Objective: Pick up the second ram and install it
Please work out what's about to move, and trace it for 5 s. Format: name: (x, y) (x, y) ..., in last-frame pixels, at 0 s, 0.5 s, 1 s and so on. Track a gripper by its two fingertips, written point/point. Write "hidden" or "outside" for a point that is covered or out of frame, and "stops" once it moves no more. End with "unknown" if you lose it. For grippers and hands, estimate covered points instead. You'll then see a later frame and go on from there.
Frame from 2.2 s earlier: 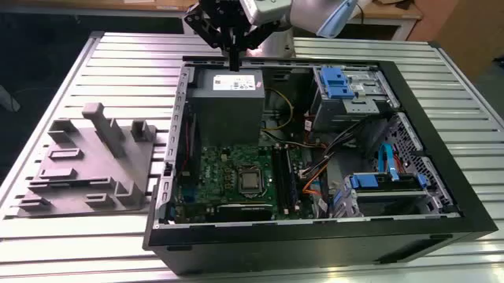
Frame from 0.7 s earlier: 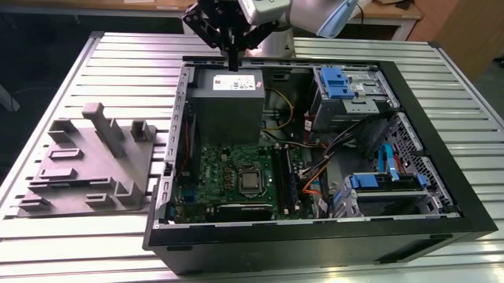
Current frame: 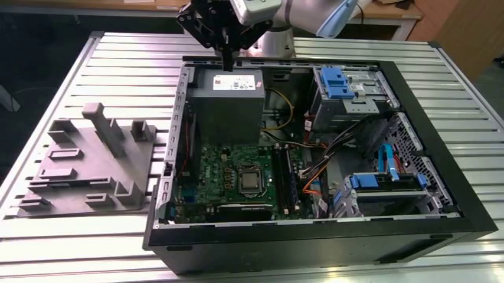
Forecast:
gripper: (229, 69)/(229, 68) (224, 69)/(224, 69) (218, 69)/(218, 69) (210, 69)/(210, 69) (200, 69)/(200, 69) (188, 69)/(188, 69) (175, 69)/(175, 69) (166, 69)/(166, 69) (159, 69)/(159, 69) (151, 69)/(151, 69) (145, 70)/(145, 70)

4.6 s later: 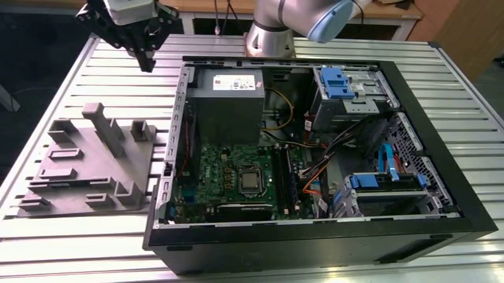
gripper: (150, 69)/(149, 69) (144, 70)/(144, 70) (141, 71)/(141, 71) (138, 72)/(138, 72) (135, 75)/(134, 75) (130, 78)/(130, 78) (125, 82)/(125, 82) (121, 85)/(121, 85) (116, 87)/(116, 87) (112, 90)/(112, 90) (109, 92)/(109, 92)

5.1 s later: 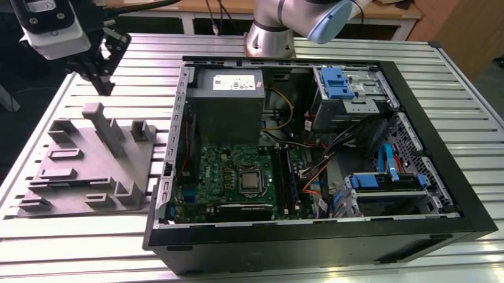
gripper: (108, 92)/(108, 92) (104, 95)/(104, 95) (100, 97)/(100, 97) (95, 99)/(95, 99) (89, 102)/(89, 102) (83, 105)/(83, 105) (78, 107)/(77, 107) (73, 109)/(73, 109) (68, 112)/(68, 112) (64, 116)/(64, 116) (61, 119)/(60, 119)

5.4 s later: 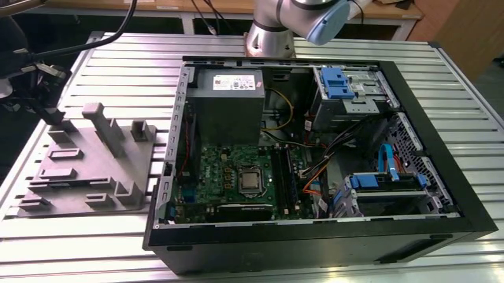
gripper: (58, 121)/(58, 121) (55, 124)/(55, 124) (53, 128)/(53, 128) (53, 131)/(53, 131) (52, 135)/(52, 135) (52, 139)/(52, 139) (52, 143)/(52, 142) (54, 146)/(53, 146) (55, 148)/(55, 148) stops

